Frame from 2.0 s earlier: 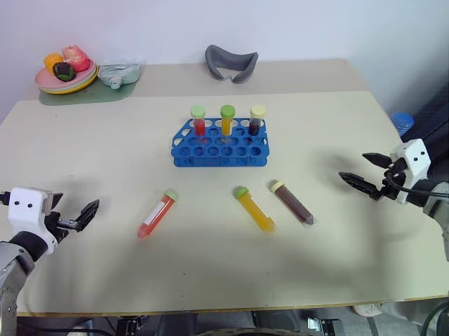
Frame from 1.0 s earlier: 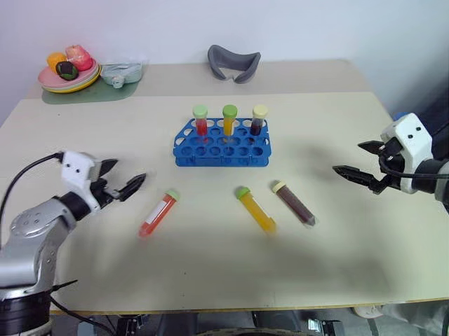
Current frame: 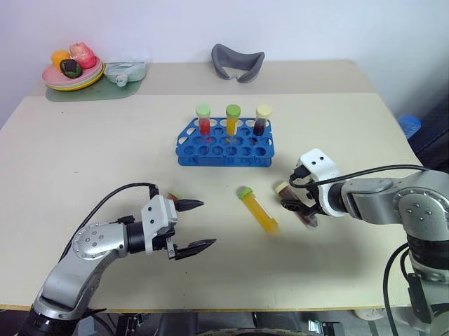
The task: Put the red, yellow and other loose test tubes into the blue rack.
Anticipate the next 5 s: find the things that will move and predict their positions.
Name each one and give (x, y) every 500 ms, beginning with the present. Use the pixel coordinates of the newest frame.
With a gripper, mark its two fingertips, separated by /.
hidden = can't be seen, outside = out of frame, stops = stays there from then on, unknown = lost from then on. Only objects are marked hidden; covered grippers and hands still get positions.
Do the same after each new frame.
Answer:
dark brown test tube with cream cap: (297, 204) (297, 204) (297, 204) (290, 167) (262, 136) (256, 130) (258, 131) (259, 131) (262, 142) stops
left gripper: (204, 203)/(217, 240) (213, 202)/(224, 240) (213, 206)/(224, 245) (198, 187)/(216, 219) (180, 167)/(203, 190) (175, 165)/(200, 185) (175, 167)/(200, 188) (178, 169)/(202, 191) (183, 162)/(208, 184) (172, 165)/(194, 188) (172, 183)/(190, 211)
right gripper: (303, 188)/(281, 203) (303, 192)/(283, 205) (301, 197)/(288, 206) (292, 158)/(280, 167) (267, 126)/(250, 131) (263, 122)/(245, 125) (267, 123)/(250, 125) (267, 121)/(250, 123) (285, 108)/(250, 123) (272, 164)/(252, 190) (263, 184)/(244, 205)

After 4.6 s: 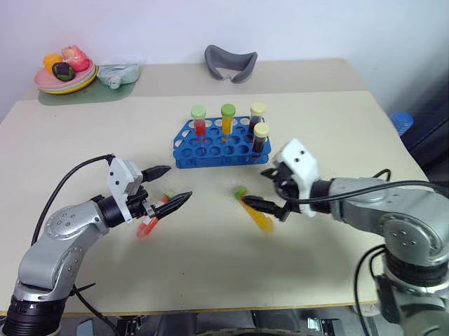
yellow test tube with green cap: (255, 209) (255, 209) (256, 207) (258, 205) (261, 203) (254, 187) (226, 135) (221, 127) (225, 128) (228, 130) (229, 130)
left gripper: (171, 167)/(192, 192) (172, 188)/(190, 216) (173, 204)/(188, 236) (174, 206)/(188, 238) (174, 207)/(188, 240) (173, 205)/(187, 237) (165, 187)/(184, 213) (160, 167)/(185, 187) (162, 166)/(187, 185) stops
right gripper: (260, 173)/(241, 199) (264, 187)/(245, 207) (267, 198)/(248, 213) (267, 198)/(251, 210) (267, 199)/(254, 208) (259, 183)/(247, 191) (232, 130)/(217, 138) (226, 119)/(209, 125) (231, 120)/(213, 127) (236, 122)/(217, 129) (241, 119)/(211, 129)

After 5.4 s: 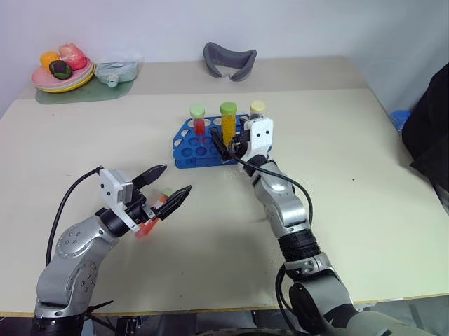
yellow test tube with green cap: (229, 130) (229, 130) (232, 129) (232, 129) (233, 129) (231, 129) (231, 131) (232, 137) (231, 142) stops
left gripper: (167, 165)/(192, 186) (167, 165)/(192, 186) (168, 167)/(192, 187) (168, 167)/(192, 187) (168, 167)/(192, 187) (169, 167)/(193, 187) (169, 167)/(194, 187) (169, 167)/(194, 187) (164, 166)/(190, 185) (150, 163)/(179, 180) (141, 178)/(170, 195)
right gripper: (242, 119)/(211, 127) (242, 122)/(210, 129) (240, 130)/(224, 135) (239, 124)/(222, 129) (239, 127)/(223, 132) (239, 128)/(222, 133) (239, 132)/(223, 137) (241, 137)/(220, 142) (246, 141)/(219, 154) (253, 148)/(236, 176) (249, 168)/(239, 205)

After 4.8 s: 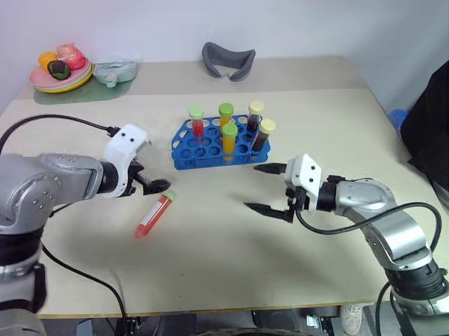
red test tube with light green cap: (156, 213) (156, 213) (156, 213) (156, 213) (150, 203) (153, 133) (185, 130) (201, 133) (205, 136) stops
left gripper: (140, 168)/(170, 184) (143, 192)/(168, 211) (147, 202)/(170, 216) (149, 206)/(166, 213) (143, 195)/(159, 202) (145, 128)/(163, 129) (177, 120)/(194, 122) (193, 122)/(210, 126) (197, 126)/(214, 129) (199, 124)/(216, 128) (200, 124)/(218, 129)
right gripper: (253, 167)/(243, 203) (241, 170)/(232, 207) (236, 174)/(227, 211) (235, 174)/(225, 211) (234, 174)/(224, 211) (242, 169)/(227, 201) (258, 169)/(237, 192) (265, 165)/(241, 185) (261, 165)/(238, 185) (258, 166)/(236, 188) (258, 166)/(236, 188)

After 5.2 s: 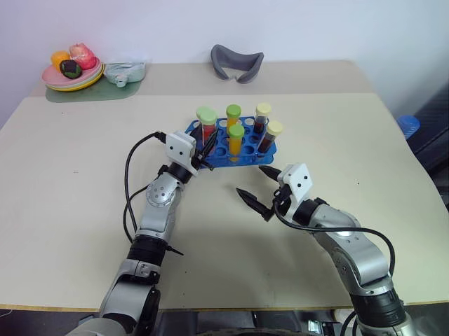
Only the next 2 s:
red test tube with light green cap: (208, 135) (208, 136) (206, 141) (204, 147) (204, 147)
left gripper: (201, 125)/(218, 129) (201, 125)/(217, 131) (198, 130)/(215, 136) (188, 120)/(218, 136) (139, 141)/(170, 161)
right gripper: (258, 166)/(236, 188) (258, 167)/(236, 188) (257, 167)/(234, 189) (258, 167)/(236, 190) (303, 166)/(282, 190)

